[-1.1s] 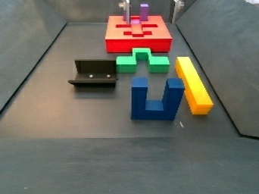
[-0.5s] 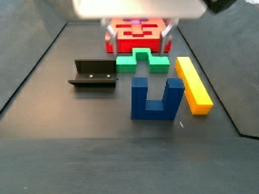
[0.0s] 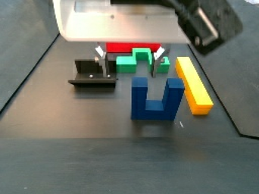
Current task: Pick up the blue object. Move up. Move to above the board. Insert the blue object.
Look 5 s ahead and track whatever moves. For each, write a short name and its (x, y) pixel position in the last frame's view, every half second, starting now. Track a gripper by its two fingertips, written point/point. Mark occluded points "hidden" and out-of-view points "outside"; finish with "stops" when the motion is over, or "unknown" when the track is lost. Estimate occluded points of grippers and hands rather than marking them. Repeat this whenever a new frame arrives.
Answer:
blue U-shaped block: (157, 99) (157, 99) (157, 99) (157, 99) (155, 99) (152, 99) (154, 98) (152, 96) (152, 89) (159, 42) hidden
gripper: (107, 73)/(150, 75) (108, 76)/(150, 77) (111, 83)/(151, 84) (113, 92)/(151, 93) (114, 98)/(152, 98) (124, 98)/(141, 99) (126, 97)/(143, 97) (124, 95)/(141, 96) (123, 85)/(141, 86) (123, 41)/(145, 42) outside

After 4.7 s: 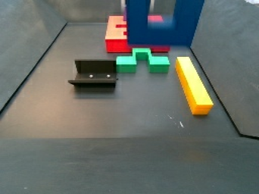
blue U-shaped block: (163, 17) hidden hidden hidden hidden hidden (138, 1) (133, 7) (138, 17) (139, 18) (139, 21)
gripper: (122, 7)/(148, 8) outside outside outside outside outside outside (116, 3)/(126, 4) (121, 14)/(131, 14) (122, 15)/(132, 16) (123, 16)/(134, 17)

